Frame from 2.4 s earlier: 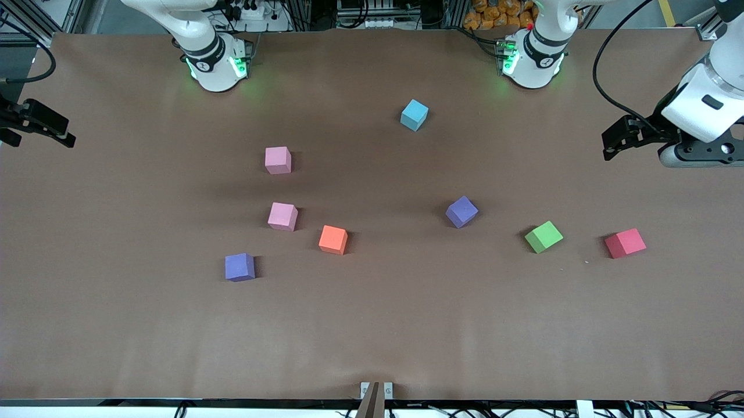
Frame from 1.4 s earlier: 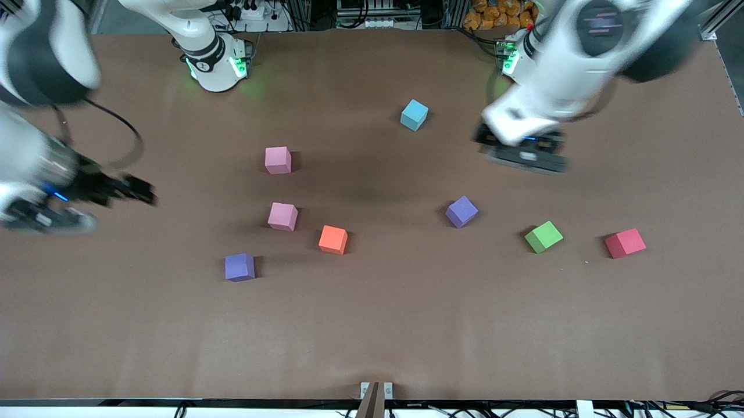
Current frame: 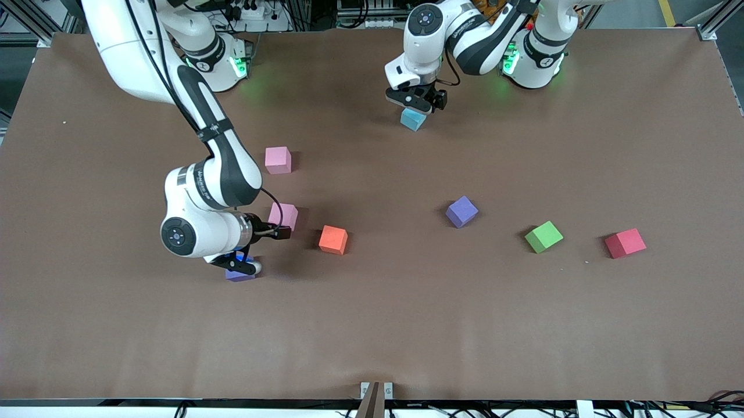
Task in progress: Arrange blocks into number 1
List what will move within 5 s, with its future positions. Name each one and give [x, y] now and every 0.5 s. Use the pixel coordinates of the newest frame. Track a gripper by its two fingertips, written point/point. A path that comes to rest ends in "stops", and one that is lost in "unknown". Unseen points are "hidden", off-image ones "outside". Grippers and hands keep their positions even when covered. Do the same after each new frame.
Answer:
cyan block: [414, 115] [414, 115] [414, 115] [414, 115] [414, 115] [414, 115] [414, 115] [410, 115] [399, 114] [394, 116] [388, 118]
pink block: [282, 216] [282, 216] [282, 216] [282, 216] [282, 216] [276, 219] [259, 226] [257, 217] [256, 206] [267, 200] [278, 194]
robot's left gripper: [405, 100]/[432, 110] [404, 100]/[430, 111] [400, 95]/[425, 107] [400, 99]/[425, 112] [400, 102]/[424, 115] [402, 106]/[426, 120] [402, 105]/[425, 119] [404, 112]/[420, 120] [389, 108]/[406, 112] [383, 116]/[398, 116] [378, 117]/[396, 118]
robot's right gripper: [258, 222]/[287, 229] [260, 219]/[289, 226] [263, 220]/[292, 225] [269, 219]/[295, 223] [272, 218]/[291, 221] [270, 222]/[289, 224] [246, 229]/[267, 227] [242, 223]/[264, 220] [242, 205]/[263, 202] [258, 196]/[279, 190] [266, 191]/[288, 186]

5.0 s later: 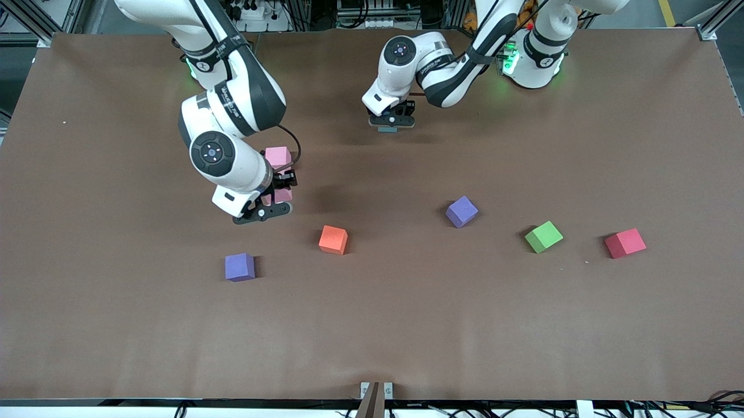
pink block: [278, 194] [291, 187] [310, 178] [345, 164] [374, 153] hidden [389, 138] [389, 136] [389, 136] [389, 136] hidden
robot's left gripper: [378, 117]/[396, 118] [367, 128]/[396, 128] [401, 177]/[432, 171] [424, 200]/[451, 186] [442, 217]/[467, 200] [445, 217]/[470, 200] [450, 217]/[474, 201] [452, 217]/[470, 205] [441, 209]/[459, 204] [438, 198]/[456, 195] [407, 174]/[425, 172]
robot's right gripper: [266, 191]/[288, 186] [273, 187]/[294, 184] [297, 177]/[318, 175] [341, 169]/[361, 169] [366, 154]/[385, 155] [374, 148]/[392, 149] [382, 136]/[399, 136] [381, 135]/[400, 136] [377, 135]/[402, 136] [369, 131]/[399, 130] [317, 166]/[347, 166]

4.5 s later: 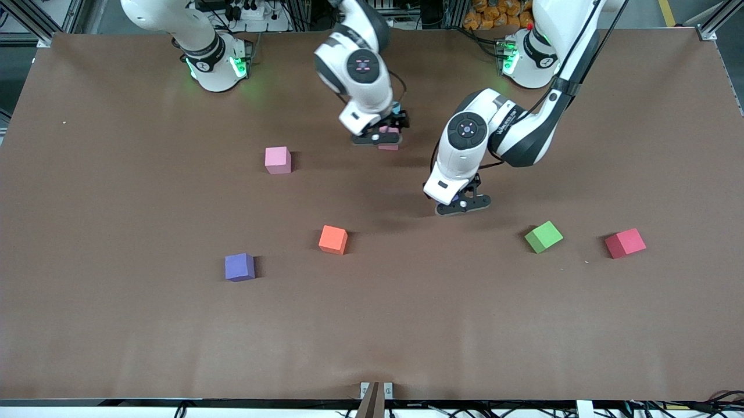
orange block: [334, 239] [334, 239] [334, 239] [334, 239] [334, 239] [334, 239] [334, 239] [335, 239] [338, 236] [364, 215] [386, 182]
robot's left gripper: [437, 198]/[456, 194] [405, 172]/[423, 171] [390, 159]/[408, 158] [380, 154]/[397, 154] [378, 153]/[395, 153] [375, 152]/[397, 152] [376, 159]/[407, 161] [438, 193]/[472, 195] [518, 224]/[551, 215] [527, 237]/[557, 225] [524, 245]/[552, 231]
robot's right gripper: [367, 131]/[397, 130] [313, 170]/[343, 169] [263, 216]/[293, 219] [265, 246]/[294, 252] [298, 244]/[327, 248] [310, 242]/[340, 246] [316, 241]/[345, 244] [315, 245]/[342, 245] [327, 242]/[345, 242] [352, 220]/[372, 219] [376, 190]/[395, 188]

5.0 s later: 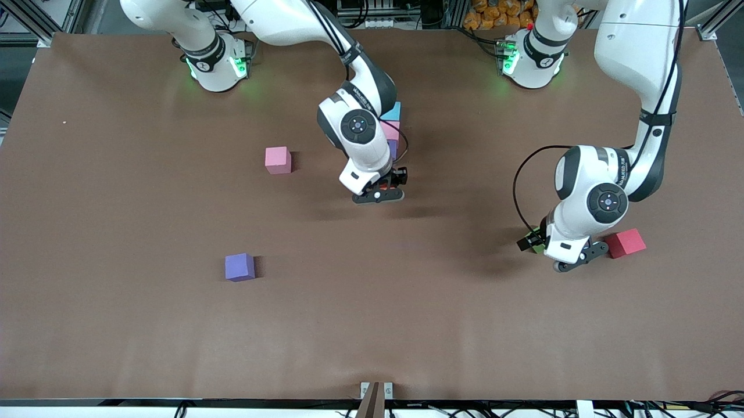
green block: [544, 237] [544, 237] [543, 237] [541, 239] [531, 243] [474, 237] [421, 219] [400, 208] [393, 202] [390, 198] [387, 193]
robot's left gripper: [524, 245]/[552, 231] [530, 244]/[558, 230] [533, 242]/[561, 228] [530, 243]/[557, 232] [524, 246]/[544, 245] [459, 236]/[479, 239] [401, 218]/[420, 218] [381, 205]/[399, 204] [378, 200]/[396, 200] [378, 196]/[395, 196] [376, 191]/[393, 191]
robot's right gripper: [376, 190]/[395, 188] [375, 181]/[393, 178] [373, 177]/[397, 174] [350, 189]/[381, 187] [283, 226]/[318, 220] [210, 224]/[250, 220] [137, 200]/[179, 198] [87, 172]/[132, 170] [54, 165]/[100, 162] [49, 156]/[96, 151] [40, 153]/[89, 148]

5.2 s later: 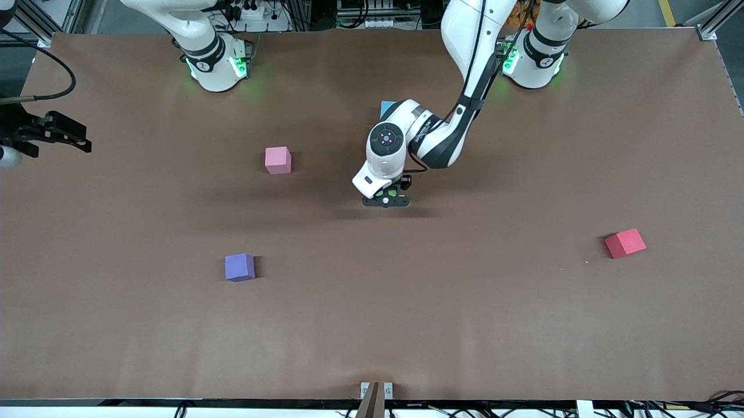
robot's left gripper: [376, 190]/[393, 190] [374, 189]/[394, 188] [370, 203]/[402, 200] [428, 220]/[465, 215] [520, 224]/[563, 222] [560, 191]/[606, 187] [575, 155]/[624, 154] [591, 145]/[641, 146] [599, 149]/[649, 152] [590, 162]/[639, 166] [587, 163]/[635, 165]

